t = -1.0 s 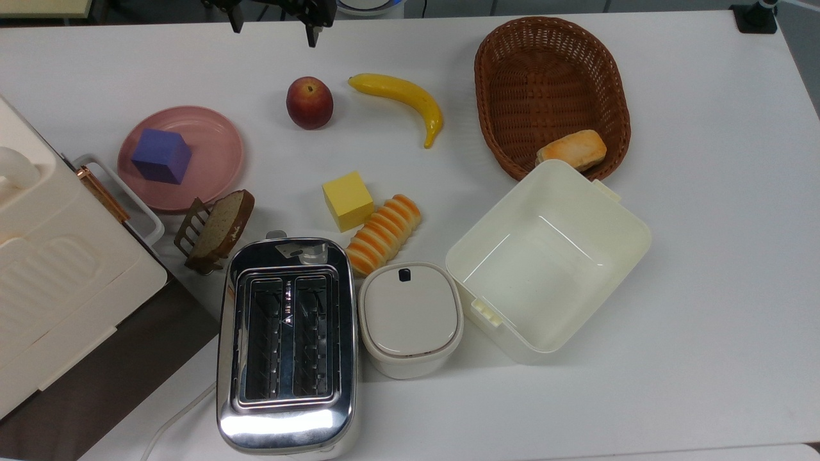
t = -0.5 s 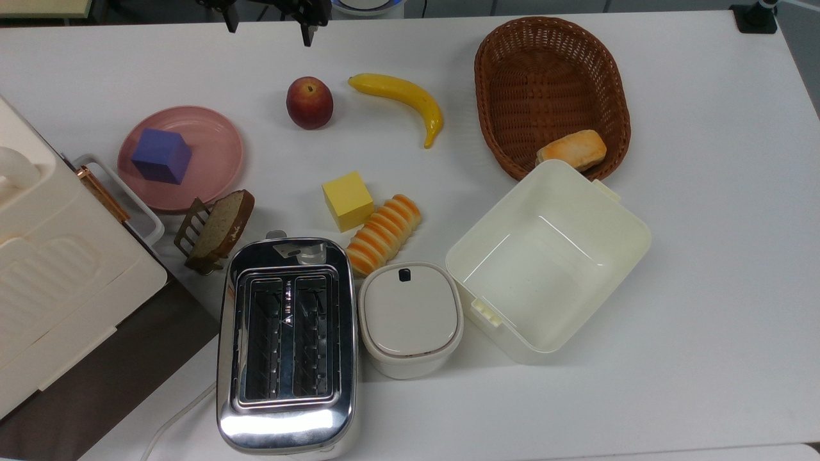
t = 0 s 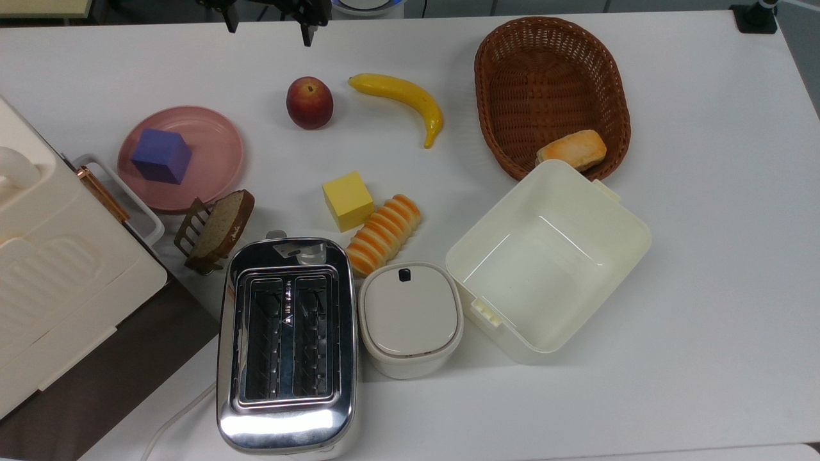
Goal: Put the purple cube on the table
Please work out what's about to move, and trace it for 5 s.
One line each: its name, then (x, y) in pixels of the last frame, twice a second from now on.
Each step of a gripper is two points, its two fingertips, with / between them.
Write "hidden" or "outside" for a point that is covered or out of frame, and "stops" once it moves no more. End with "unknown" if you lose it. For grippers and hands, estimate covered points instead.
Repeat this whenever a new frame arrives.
gripper: (237, 27)/(306, 40) (230, 25)/(298, 39) (224, 20)/(291, 37) (200, 67)/(260, 85) (169, 77)/(222, 99) (162, 111)/(213, 133) (152, 115)/(203, 138) (140, 135)/(191, 158) (129, 137)/(179, 160) (126, 136)/(176, 160) (138, 148)/(170, 161)

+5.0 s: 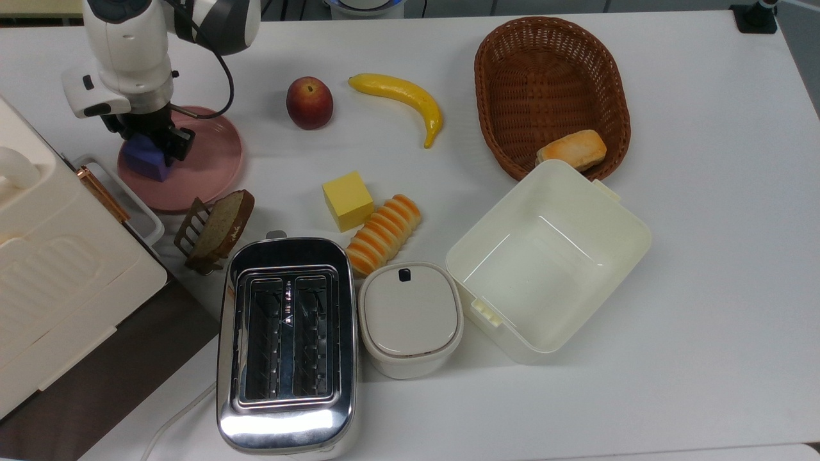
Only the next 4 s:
purple cube: (150, 155) (148, 155) (164, 141) (225, 147) (259, 150) (271, 151) (273, 157) stops
gripper: (138, 148)/(169, 162) (134, 148)/(166, 162) (150, 133)/(184, 149) (212, 141)/(246, 155) (248, 141)/(281, 153) (257, 143)/(291, 155) (250, 137)/(305, 156) (246, 131)/(302, 152) (260, 62)/(324, 81)

